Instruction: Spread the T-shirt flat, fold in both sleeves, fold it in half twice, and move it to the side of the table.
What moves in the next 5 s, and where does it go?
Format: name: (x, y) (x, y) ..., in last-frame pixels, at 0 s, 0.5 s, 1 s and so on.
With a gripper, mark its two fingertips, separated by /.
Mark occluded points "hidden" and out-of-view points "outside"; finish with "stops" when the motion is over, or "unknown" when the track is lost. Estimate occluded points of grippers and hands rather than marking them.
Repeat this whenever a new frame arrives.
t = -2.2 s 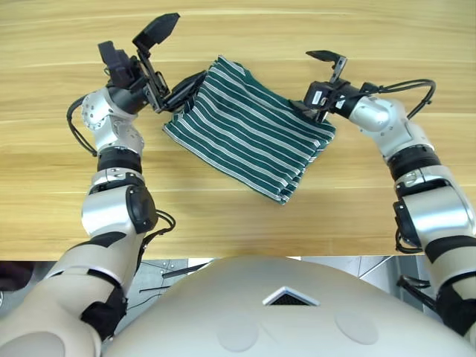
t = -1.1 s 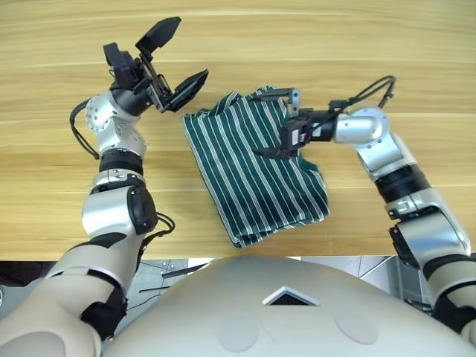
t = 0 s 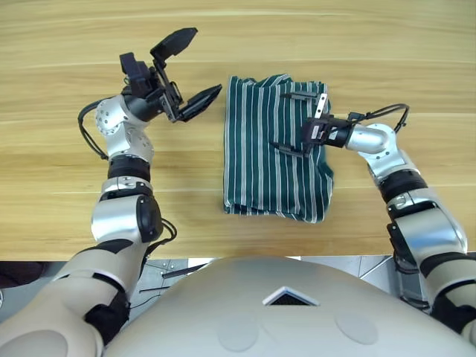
green striped T-shirt: (277, 149) (276, 161) (276, 161) (275, 161) (274, 161) (274, 161) (274, 161) (274, 161) (272, 160) (271, 146) (270, 124)
left gripper: (197, 29)/(222, 85) (214, 50)/(229, 121) (207, 132)/(205, 184) (210, 184)/(198, 224) (225, 190)/(214, 225) (228, 198)/(222, 220) (225, 206)/(223, 213) (226, 204)/(224, 208) (221, 192)/(219, 196) (217, 147)/(216, 151) (222, 92)/(221, 96)
right gripper: (280, 95)/(269, 143) (310, 38)/(280, 104) (329, 118)/(317, 169) (329, 175)/(331, 217) (311, 193)/(319, 230) (311, 203)/(317, 222) (310, 210)/(315, 217) (311, 211)/(315, 216) (316, 199)/(320, 203) (321, 159)/(322, 164) (319, 111)/(319, 117)

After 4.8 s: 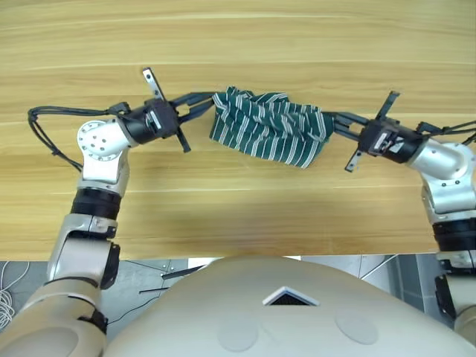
green striped T-shirt: (271, 127) (269, 120) (268, 113) (268, 109) (270, 106) (271, 103) (271, 103) (271, 103) (347, 93) (395, 101) (403, 104)
left gripper: (219, 93)/(218, 97) (227, 90)/(226, 95) (235, 87)/(233, 92) outside outside outside outside outside outside (106, 0)/(110, 3) (107, 0)/(111, 3)
right gripper: (321, 113)/(321, 120) (317, 107)/(317, 113) (314, 101)/(312, 107) (327, 76)/(315, 85) (350, 38)/(323, 52) (374, 0)/(330, 19) (264, 46)/(253, 61) (247, 81)/(245, 87) (336, 72)/(333, 75) (396, 77)/(392, 78) (396, 6)/(391, 7)

